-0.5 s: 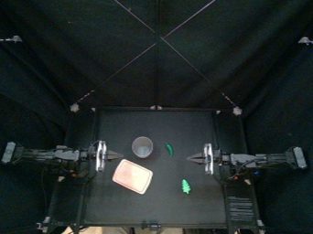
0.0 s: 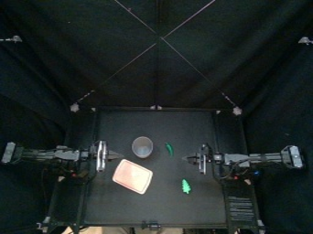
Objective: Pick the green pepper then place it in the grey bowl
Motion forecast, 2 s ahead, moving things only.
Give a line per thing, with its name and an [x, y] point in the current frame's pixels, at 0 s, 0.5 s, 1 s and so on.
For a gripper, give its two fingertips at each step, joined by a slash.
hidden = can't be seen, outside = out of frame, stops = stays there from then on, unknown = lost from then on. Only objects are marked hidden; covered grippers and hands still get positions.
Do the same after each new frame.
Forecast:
right gripper: [181, 158]/[181, 159] [178, 148]/[174, 157] [176, 148]/[171, 156] [174, 148]/[168, 156] [173, 148]/[165, 155]

